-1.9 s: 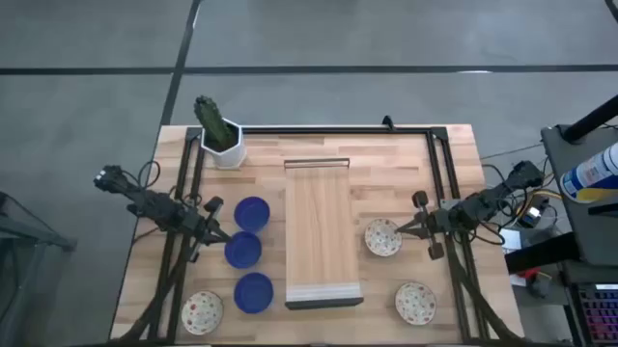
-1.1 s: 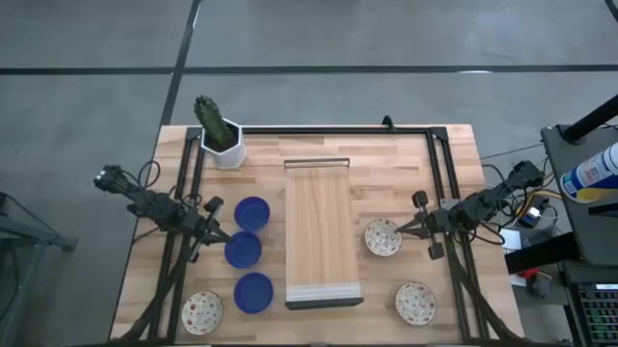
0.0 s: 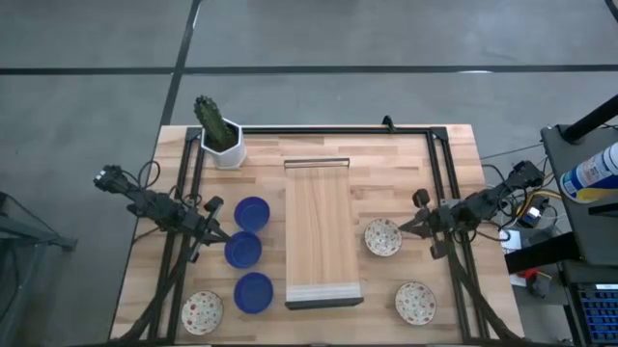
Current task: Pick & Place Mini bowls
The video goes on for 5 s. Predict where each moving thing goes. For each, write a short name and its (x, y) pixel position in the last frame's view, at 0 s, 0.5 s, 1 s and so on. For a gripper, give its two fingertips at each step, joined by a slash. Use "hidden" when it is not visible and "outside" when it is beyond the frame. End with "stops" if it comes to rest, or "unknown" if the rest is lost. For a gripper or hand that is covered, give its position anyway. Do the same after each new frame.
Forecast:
white floral mini bowl: (382, 237) (382, 237) (382, 237) (382, 237) (382, 237) (382, 237) (381, 231) (377, 216) (373, 200) (363, 185) (339, 178)
robot's right gripper: (399, 228)/(399, 228) (403, 218)/(403, 217) (386, 227)/(386, 221) (387, 254)/(388, 247) (389, 259)/(389, 254) (389, 258)/(389, 252) (389, 254)/(389, 254) (390, 242)/(390, 242) (383, 226)/(383, 226) (366, 204)/(366, 204) (343, 199)/(342, 198)

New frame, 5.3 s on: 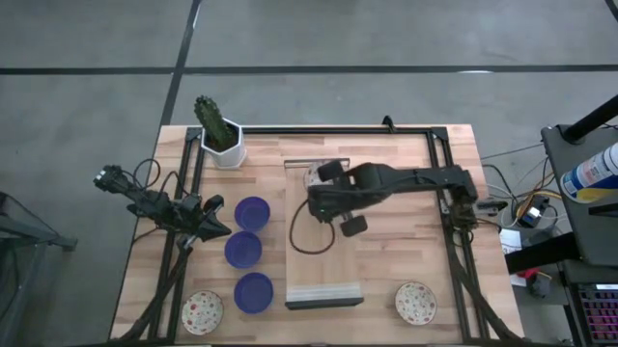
white floral mini bowl: (322, 179) (316, 183) stops
robot's right gripper: (331, 200)/(331, 199) (326, 200)/(326, 200) (324, 202)/(324, 202) (324, 205)/(324, 205) (324, 206)/(323, 204) (325, 203)/(322, 195) (333, 205)/(331, 196) (345, 227)/(343, 217) (367, 276)/(367, 266) (400, 307)/(402, 298) (402, 329)/(404, 321)

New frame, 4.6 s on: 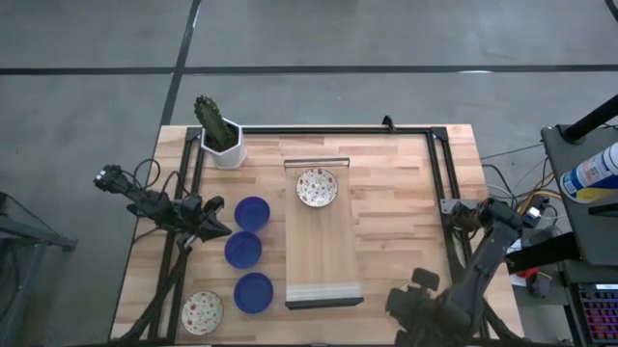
white floral mini bowl: (415, 304) (415, 304) (415, 304) (415, 304) (416, 301) (421, 298) (419, 292) (416, 285) (408, 270) (391, 245) (373, 215)
robot's right gripper: (402, 312)/(404, 304) (403, 331)/(406, 323) (406, 334)/(409, 326) (410, 330)/(413, 323) (413, 322)/(415, 316) (416, 319)/(416, 318) (419, 315)/(419, 315) (416, 307)/(416, 307) (403, 291)/(404, 291) (390, 266)/(390, 266) (370, 240)/(370, 240)

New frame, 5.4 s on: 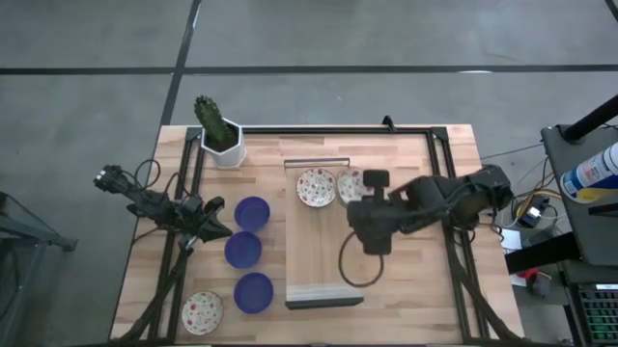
white floral mini bowl: (355, 187) (334, 171) (323, 175) (314, 179) (314, 180) (313, 182) stops
robot's right gripper: (357, 210)/(357, 210) (345, 194)/(345, 194) (332, 195)/(332, 194) (329, 195)/(329, 195) (330, 196)/(330, 196) stops

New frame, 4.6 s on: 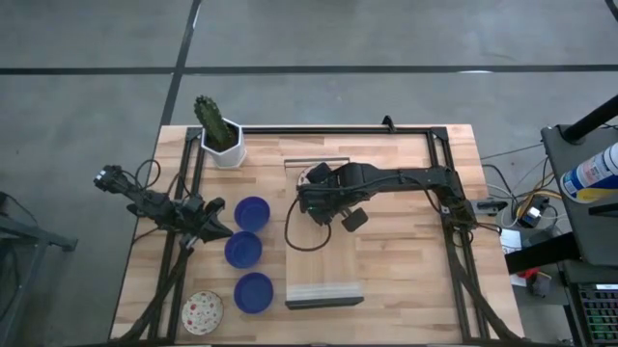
robot's left gripper: (231, 234)/(231, 234) (231, 234)/(231, 234) (231, 234)/(231, 234) (231, 235)/(231, 235) (231, 235)/(231, 235) (232, 233)/(232, 233) (240, 224)/(240, 224) (249, 220)/(250, 226) (256, 219)/(258, 226) stops
robot's right gripper: (330, 199)/(330, 199) (330, 200)/(327, 195) (330, 200)/(327, 194) (331, 200)/(327, 195) (331, 200)/(328, 194) (329, 208)/(327, 202) (331, 228)/(330, 223) (331, 247)/(331, 243) (326, 264)/(326, 264) (356, 247)/(356, 247) (390, 216)/(390, 216)

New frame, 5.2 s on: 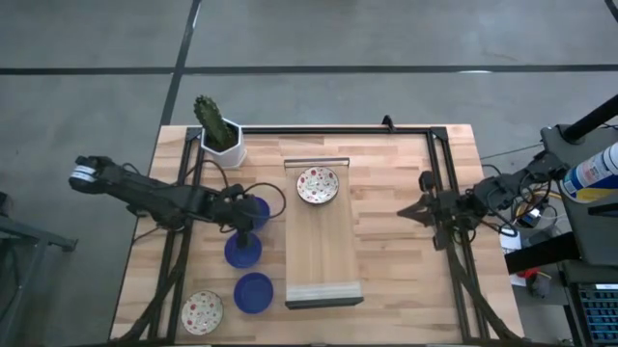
blue mini bowl: (252, 214) (252, 214) (252, 214) (252, 214) (252, 214) (248, 205) (253, 211) (273, 227) (297, 244) (313, 249) (318, 253)
robot's left gripper: (258, 214)/(260, 221) (259, 216)/(260, 222) (261, 220)/(263, 226) (263, 223)/(264, 230) (262, 224)/(264, 228) (256, 220)/(256, 220) (257, 227)/(257, 227) (268, 249)/(268, 249) (289, 270)/(289, 270) (302, 269)/(302, 269) (306, 272)/(306, 272)

